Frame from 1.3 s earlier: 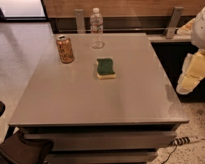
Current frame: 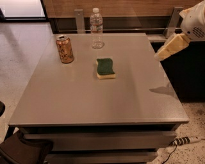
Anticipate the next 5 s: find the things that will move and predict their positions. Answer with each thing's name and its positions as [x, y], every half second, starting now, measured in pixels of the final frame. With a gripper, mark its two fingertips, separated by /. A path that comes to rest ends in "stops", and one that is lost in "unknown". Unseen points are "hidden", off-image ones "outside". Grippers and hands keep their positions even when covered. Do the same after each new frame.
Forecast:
clear plastic water bottle: [97, 29] [97, 29] [97, 29] [97, 29] [97, 29] [97, 29] [97, 29] [97, 29] [92, 29] [83, 30] [82, 31]
robot gripper: [156, 58]/[180, 13] [136, 42]/[162, 6] [126, 34]/[153, 2] [119, 33]/[144, 3] [103, 39]/[127, 12] [92, 43]/[115, 20] [90, 40]/[112, 20] [93, 33]/[110, 18] [97, 28]/[105, 20] [99, 26]/[100, 23] [98, 26]/[98, 23]

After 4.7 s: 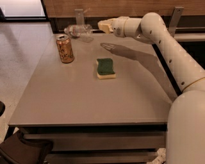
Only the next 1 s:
clear plastic water bottle: [79, 31] [82, 32] [83, 33]

